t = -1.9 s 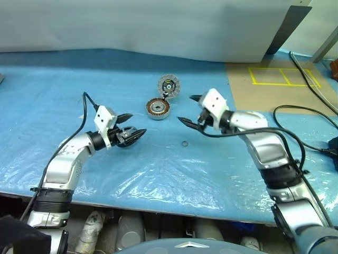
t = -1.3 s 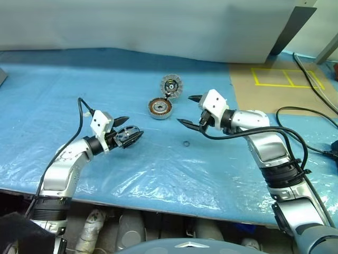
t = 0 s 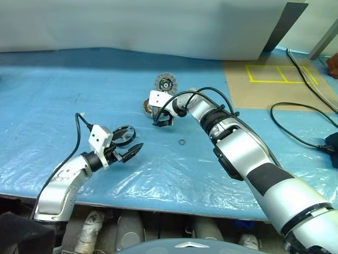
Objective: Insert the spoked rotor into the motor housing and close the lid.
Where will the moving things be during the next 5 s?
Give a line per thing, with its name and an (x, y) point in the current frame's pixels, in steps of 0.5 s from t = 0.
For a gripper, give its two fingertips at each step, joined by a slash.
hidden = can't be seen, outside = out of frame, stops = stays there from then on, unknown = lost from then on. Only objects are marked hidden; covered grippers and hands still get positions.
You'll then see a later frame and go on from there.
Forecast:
motor housing with copper coils: (155, 107) (154, 108) (152, 110) (156, 130) (160, 148) (161, 152) (162, 153) stops
round gray motor lid: (166, 85) (163, 85) (159, 86) (154, 102) (159, 118) (160, 122) stops
small metal ring: (182, 142) (182, 142) (181, 142) (182, 142) hidden hidden (184, 143) (184, 143) (185, 144) (183, 143) (174, 141)
left gripper: (128, 129)/(144, 143) (130, 132)/(145, 144) (133, 133)/(148, 146) (136, 134)/(151, 147) (137, 136)/(151, 152) (139, 137)/(151, 154) (142, 140)/(152, 159) (142, 142)/(148, 166) (141, 147)/(146, 172) (140, 148)/(145, 173) (140, 151)/(145, 177)
right gripper: (155, 106)/(153, 124) (153, 107)/(151, 122) (152, 110)/(151, 120) (158, 128)/(160, 139) (162, 145)/(164, 158) (172, 142)/(172, 156) (189, 130)/(184, 145) (185, 139)/(178, 152) (187, 138)/(181, 149) (183, 139)/(180, 144) (174, 138)/(172, 144)

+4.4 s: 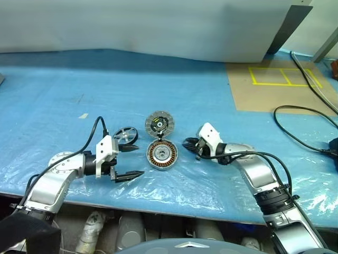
small metal ring: (184, 143) (176, 140) (166, 148) (162, 152) (161, 152) (161, 152) (162, 152) (162, 152) (161, 152) hidden hidden
left gripper: (140, 148)/(145, 172) (140, 152)/(145, 177) (140, 150)/(146, 175) (142, 146)/(149, 172) stops
right gripper: (185, 140)/(182, 144) (176, 137)/(174, 142) (166, 145)/(165, 151) (162, 148)/(160, 155) (160, 148)/(159, 155) (160, 146)/(159, 155) (163, 137)/(161, 155) (160, 150)/(159, 153) (156, 148)/(156, 151) stops

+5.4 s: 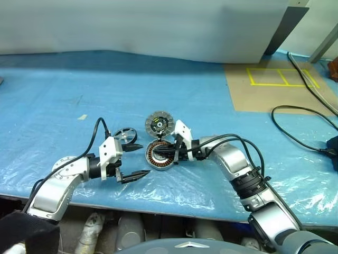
right gripper: (154, 149)/(153, 151) (156, 150)/(156, 152) (154, 152)/(154, 155) (155, 152)/(155, 155) (155, 152)/(155, 155) (155, 152)/(155, 155) (153, 148)/(153, 150) (152, 146)/(152, 148) (154, 151)/(154, 154) (154, 147)/(154, 150) (153, 141)/(153, 144)

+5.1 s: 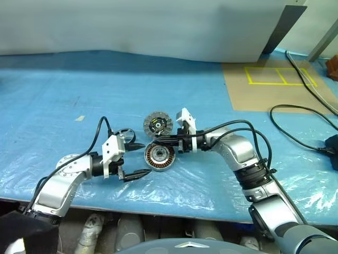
right gripper: (153, 140)/(153, 142) (156, 151)/(156, 153) (155, 151)/(155, 153) (155, 150)/(155, 152) (156, 150)/(156, 153) (156, 152)/(157, 156) (156, 153)/(157, 156) (155, 154)/(156, 156) (152, 147)/(153, 150) (154, 152)/(154, 155) (156, 153)/(157, 156)

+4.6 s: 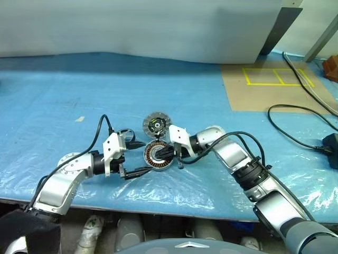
right gripper: (155, 153)/(155, 157) (156, 153)/(157, 156) (156, 153)/(157, 155) (156, 153)/(156, 156) (157, 154)/(157, 157) (157, 150)/(158, 153) (156, 151)/(156, 154) (151, 146)/(152, 148) (154, 154)/(154, 157) (154, 149)/(154, 151) (151, 140)/(151, 143)

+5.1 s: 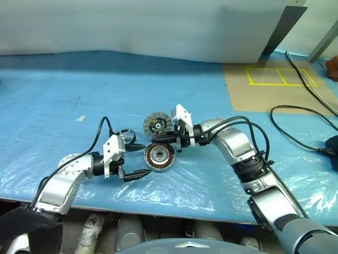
left gripper: (146, 147)/(152, 170) (147, 146)/(152, 169) (146, 145)/(152, 168) (141, 139)/(147, 162) (125, 125)/(132, 144) (124, 124)/(128, 143) (127, 126)/(128, 146) (129, 127)/(129, 148) (129, 128)/(127, 149) stops
right gripper: (150, 138)/(151, 141) (155, 150)/(155, 152) (152, 147)/(153, 149) (151, 145)/(152, 147) (159, 145)/(159, 147) (177, 143)/(177, 145) (187, 141)/(187, 143) (187, 139)/(187, 141) stops

